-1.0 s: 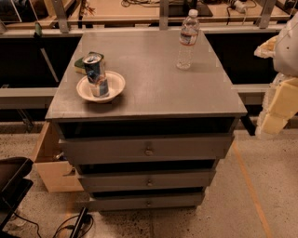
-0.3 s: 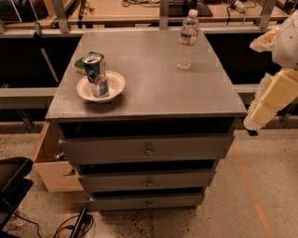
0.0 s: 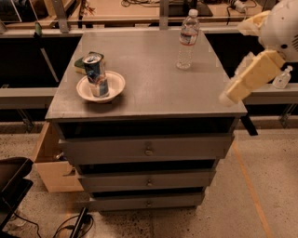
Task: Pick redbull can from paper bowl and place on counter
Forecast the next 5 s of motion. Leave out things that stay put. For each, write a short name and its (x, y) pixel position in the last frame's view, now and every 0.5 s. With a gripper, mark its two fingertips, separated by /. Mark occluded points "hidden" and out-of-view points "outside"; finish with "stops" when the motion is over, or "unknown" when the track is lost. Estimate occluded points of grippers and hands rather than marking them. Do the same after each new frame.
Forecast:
robot gripper: (224, 100)/(239, 27) (182, 67)/(201, 7) (162, 60)/(183, 0) (142, 70)/(168, 8) (102, 89)/(138, 34) (91, 93)/(126, 45) (83, 96)/(118, 53) (78, 94)/(113, 56) (74, 88)/(110, 52) (72, 77)/(98, 52) (76, 69)/(91, 55)

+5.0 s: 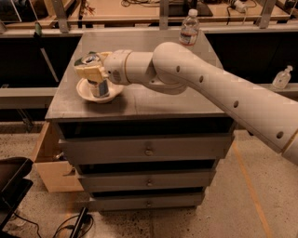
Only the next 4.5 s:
Red Bull can: (95, 76) (93, 75) (100, 63) (110, 44) (130, 38) (146, 55) (152, 72) (150, 81) (148, 80) (148, 83)
robot gripper: (76, 69)/(91, 55) (75, 68)/(89, 54) (81, 54)/(97, 40) (91, 33)/(108, 20) (112, 25)/(131, 11) (129, 43)/(148, 30) (137, 61)/(156, 49) (136, 70)/(153, 59) (133, 69)/(150, 59) (127, 71)/(147, 57)

